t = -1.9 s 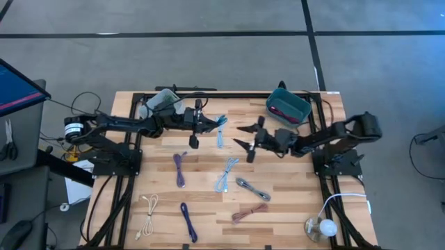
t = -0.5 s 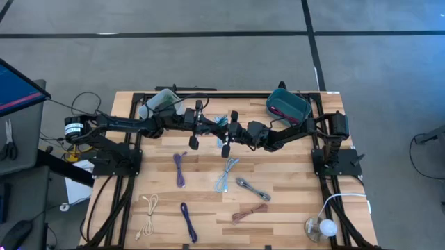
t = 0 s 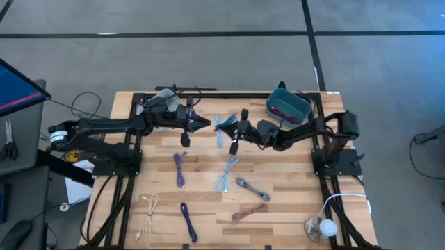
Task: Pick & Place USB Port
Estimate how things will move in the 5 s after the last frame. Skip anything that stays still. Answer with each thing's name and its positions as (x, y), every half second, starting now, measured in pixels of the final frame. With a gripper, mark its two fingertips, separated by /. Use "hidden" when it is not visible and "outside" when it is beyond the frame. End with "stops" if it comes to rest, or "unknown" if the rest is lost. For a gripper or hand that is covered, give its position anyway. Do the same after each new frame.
teal USB cable: (227, 122) (260, 111) (276, 105) hidden hidden hidden hidden hidden (285, 112) stops
robot's left gripper: (210, 122)/(210, 123) (204, 122)/(203, 127) (201, 118)/(201, 123) (201, 118)/(200, 123) (201, 119)/(200, 123) (200, 119)/(200, 123) (200, 119)/(200, 123) (200, 120)/(200, 125) (200, 120)/(200, 124) (201, 120)/(201, 125) (209, 128)/(208, 132)
robot's right gripper: (218, 126)/(219, 126) (253, 113)/(253, 113) (274, 109)/(274, 108) (283, 107)/(284, 107) (288, 107)/(288, 107) (288, 111)/(290, 110) (285, 110)/(289, 108) (255, 112)/(258, 109) (241, 126)/(242, 123) (236, 125)/(237, 122) (240, 138)/(240, 135)

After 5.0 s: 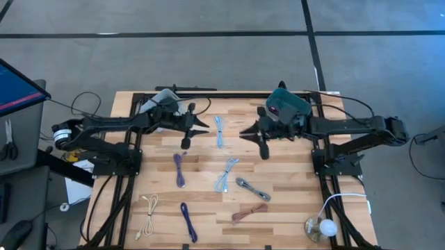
robot's left gripper: (209, 128)/(208, 132) (216, 133)/(215, 137) (219, 133)/(218, 137) (220, 136)/(219, 140) (228, 132)/(226, 136) (221, 133)/(220, 133) (223, 134)/(223, 134) (225, 132)/(223, 135) (216, 139)/(213, 144) (220, 143)/(217, 147) (223, 145)/(221, 149)
robot's right gripper: (240, 138)/(240, 135) (254, 145)/(254, 145) (273, 155)/(273, 155) (278, 160)/(278, 159) stops

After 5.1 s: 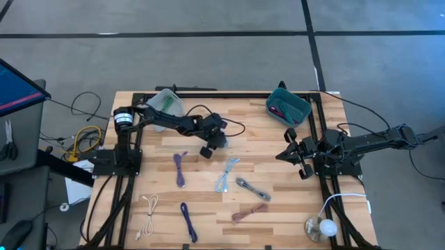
slim light blue USB cable: (220, 134) (220, 134) (220, 121) hidden hidden hidden hidden hidden (163, 112) stops
robot's left gripper: (223, 145)/(221, 148) (222, 147)/(222, 147) (227, 131)/(226, 132) (220, 106)/(220, 106) (193, 82)/(193, 82) (178, 91)/(178, 91) (170, 103)/(171, 103) (170, 102)/(172, 104) (171, 97)/(174, 100) (171, 97)/(175, 100) (196, 109)/(197, 114)

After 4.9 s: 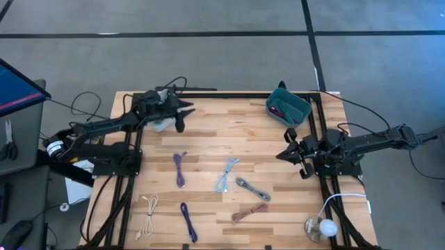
looped light blue USB cable: (225, 175) (225, 175) (225, 175) (225, 175) (225, 175) (225, 175) (225, 175) (225, 175) (223, 173) (219, 170) (214, 161)
robot's left gripper: (194, 105)/(195, 110) (191, 120)/(191, 126) (187, 139)/(186, 144) stops
robot's right gripper: (277, 157)/(277, 156) (280, 154)/(280, 153) (271, 146)/(271, 146) (269, 136)/(269, 136) (261, 145)/(261, 145) (238, 152)/(238, 149) (236, 165)/(235, 157) (232, 168)/(231, 160) (231, 167)/(230, 161) (231, 164)/(231, 163) (225, 156)/(225, 156)

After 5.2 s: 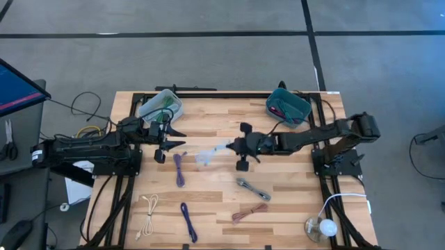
looped light blue USB cable: (212, 153) (211, 140) (209, 136) (208, 134) (206, 133) (206, 132) (207, 130) (204, 119) (190, 112) (174, 106) (164, 103)
robot's left gripper: (186, 136)/(185, 142) (191, 137)/(191, 142) (192, 134)/(191, 140) (194, 133)/(194, 141) (195, 133)/(195, 139) (195, 135)/(195, 136) (195, 133)/(195, 133) (192, 124)/(192, 124) (177, 113)/(177, 113) (163, 108)/(163, 108) (151, 106)/(151, 106)
robot's right gripper: (226, 147)/(226, 147) (227, 134)/(227, 134) (223, 129)/(223, 129) (222, 129)/(222, 129) (221, 128)/(221, 128) (221, 128)/(221, 128) (221, 130)/(222, 125) (233, 136)/(236, 124) (249, 138)/(252, 127) (256, 139)/(259, 131) (263, 141)/(266, 135)

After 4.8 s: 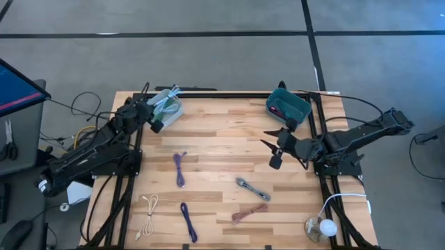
robot's left gripper: (156, 105)/(156, 105) (151, 109)/(151, 109) (153, 112)/(153, 113) (152, 107)/(157, 110) (170, 103)/(174, 106) (185, 107)/(187, 111) (194, 124)/(194, 129) (195, 132)/(195, 137) stops
robot's right gripper: (261, 140)/(264, 133) (264, 141)/(267, 134) (264, 141)/(267, 135) (264, 141)/(267, 135) (264, 140)/(267, 134) (264, 140)/(267, 134) (264, 131)/(268, 126) (258, 142)/(259, 136) (259, 159)/(261, 154) (259, 180)/(261, 176) (257, 193)/(259, 188)

